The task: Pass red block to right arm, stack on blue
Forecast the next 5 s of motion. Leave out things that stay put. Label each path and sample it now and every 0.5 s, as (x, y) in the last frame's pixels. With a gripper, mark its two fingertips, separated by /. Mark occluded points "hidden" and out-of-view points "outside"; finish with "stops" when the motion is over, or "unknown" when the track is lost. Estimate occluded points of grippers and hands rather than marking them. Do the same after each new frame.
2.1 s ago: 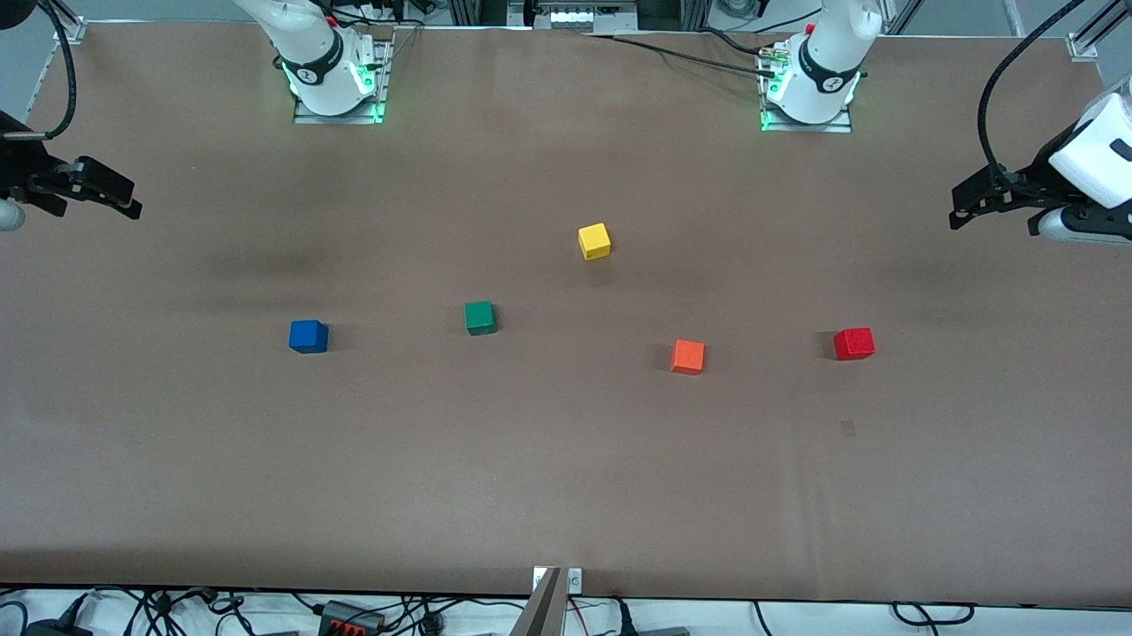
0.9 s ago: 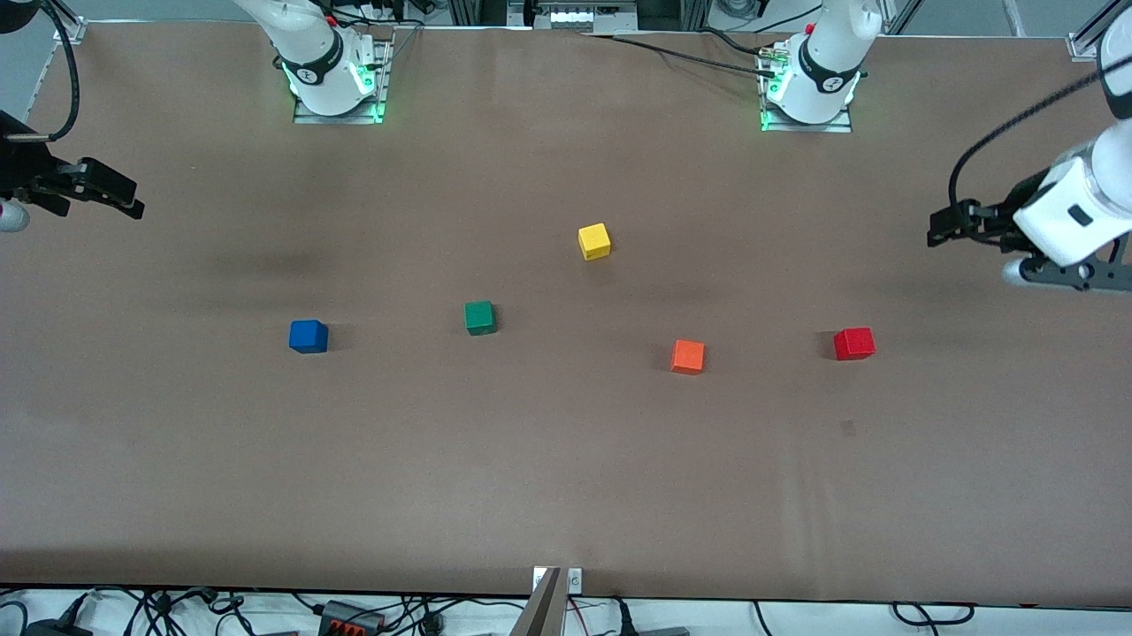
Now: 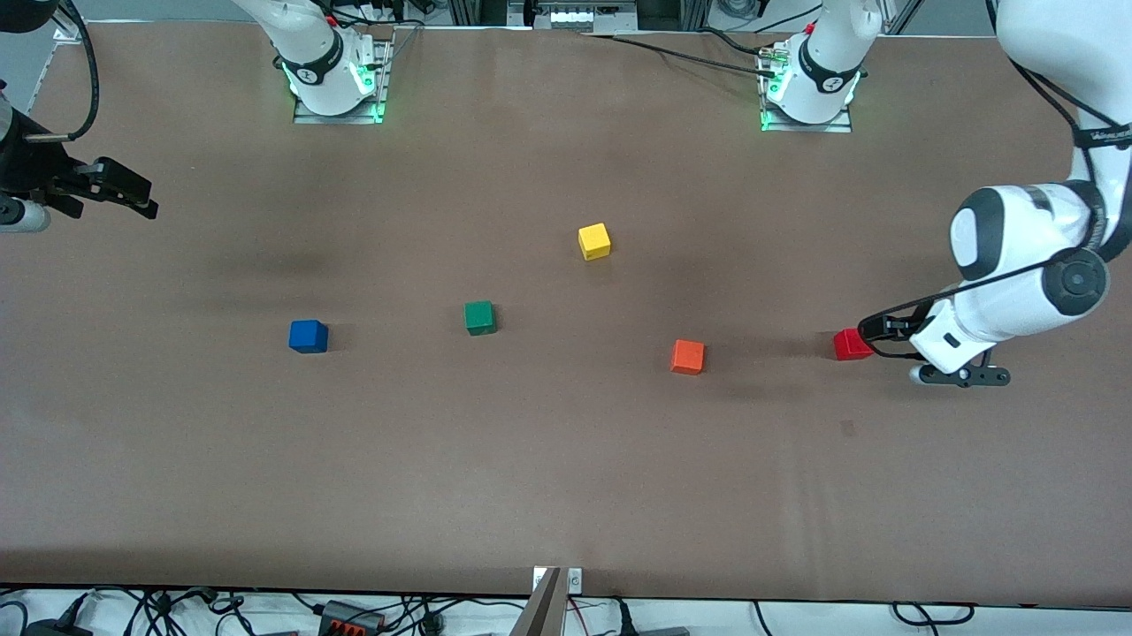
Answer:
red block: (854, 343) (854, 343) (854, 343) (854, 345) (861, 342) (825, 334) (742, 318) (677, 302) (608, 291) (541, 281) (512, 275)
robot's left gripper: (867, 337)/(918, 339) (843, 341)/(891, 343) (835, 345)/(872, 347) (840, 348)/(867, 350) (855, 343)/(885, 352) (820, 326)/(848, 343) (733, 302)/(749, 332) (667, 287)/(667, 323) (597, 273)/(596, 312) (528, 269)/(534, 308) (486, 254)/(492, 291)
robot's right gripper: (83, 212)/(151, 213) (82, 212)/(150, 213) (81, 212)/(149, 213) (90, 206)/(156, 207) (147, 211)/(206, 206) (279, 228)/(318, 214) (357, 243)/(375, 230) (391, 251)/(397, 233) (416, 260)/(409, 243) (427, 272)/(412, 255) (452, 267)/(435, 250)

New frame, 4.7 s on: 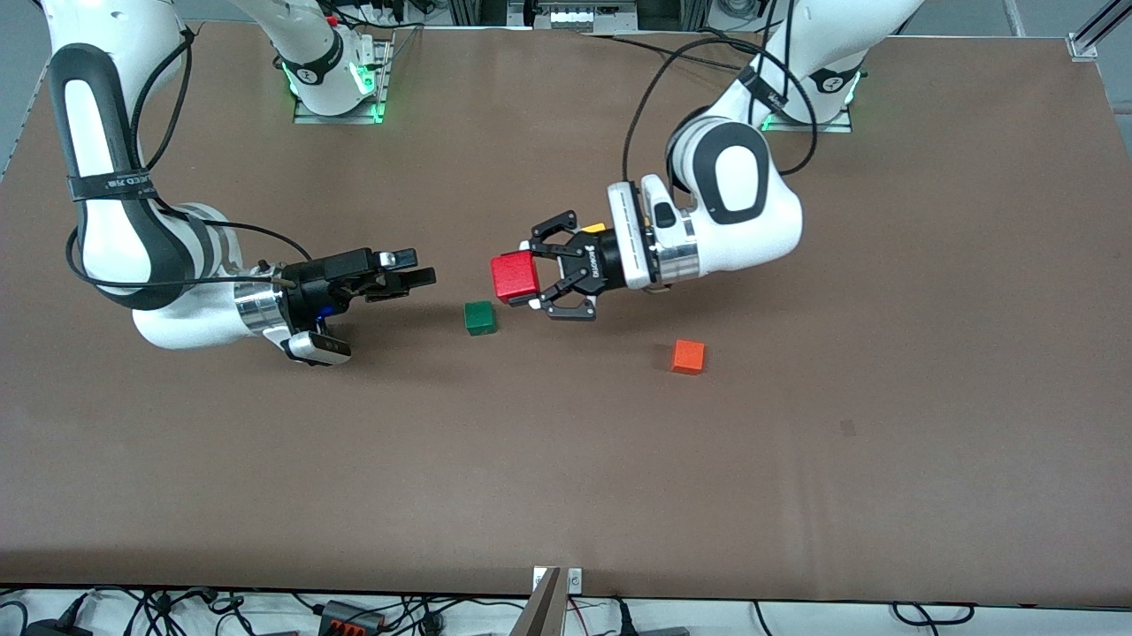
red block: (515, 276) (509, 274) (504, 272) (499, 270) (499, 272) (499, 273) (499, 275) (468, 281) (413, 292) (359, 303) (310, 318)
robot's left gripper: (503, 263)/(510, 301) (484, 255)/(491, 292) (485, 257)/(492, 294) (485, 258)/(492, 295) (486, 259)/(493, 296) (487, 261)/(494, 298) (494, 249)/(507, 312) (512, 261)/(524, 324) (566, 268)/(570, 332) (619, 270)/(614, 331) (663, 284)/(662, 342)
robot's right gripper: (434, 273)/(417, 256) (469, 265)/(455, 250) (486, 273)/(477, 264) (504, 273)/(500, 264) (506, 275)/(503, 267) (508, 274)/(506, 268) (508, 275)/(506, 268) (495, 278)/(498, 268) (430, 292)/(443, 282) (334, 302)/(359, 293) (273, 325)/(302, 317)

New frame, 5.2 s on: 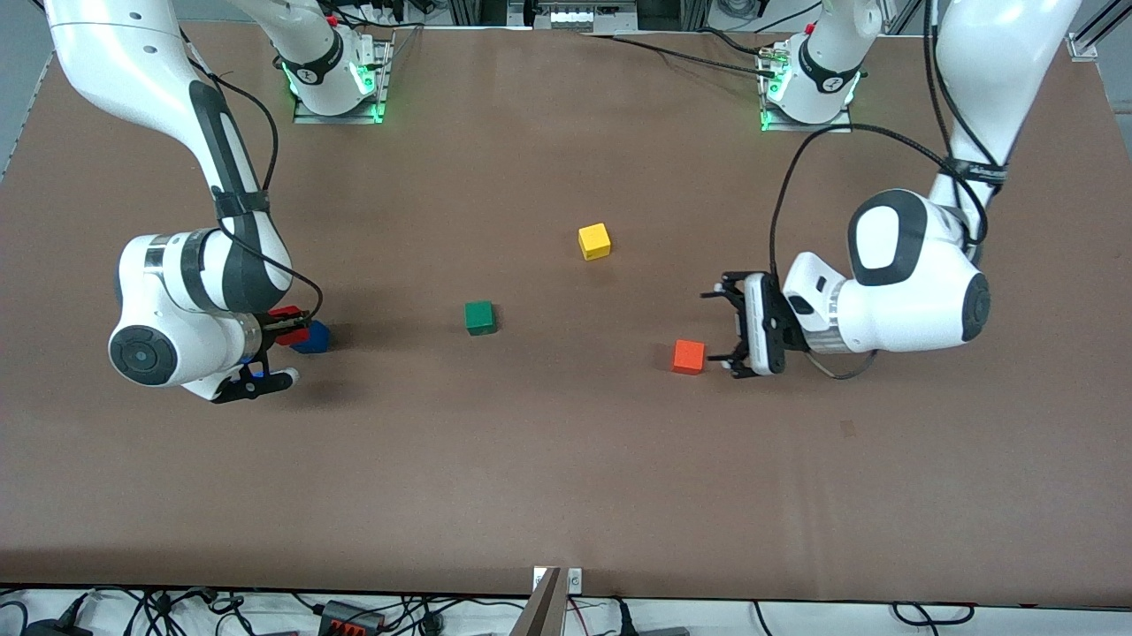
robot's left gripper: (701, 297)/(706, 354) (769, 302)/(794, 350) (862, 305)/(912, 339) (902, 301)/(970, 319) (991, 292)/(1067, 299) (979, 247)/(1055, 253) (964, 240)/(1039, 248) stops
robot's right gripper: (271, 325)/(300, 319) (267, 325)/(296, 323) (277, 325)/(306, 322) (279, 324)/(308, 321) (282, 323)/(310, 320) (259, 323)/(309, 321) (208, 322)/(267, 320) (124, 302)/(190, 304) (34, 277)/(106, 286) (18, 259)/(89, 267) (34, 247)/(106, 252)

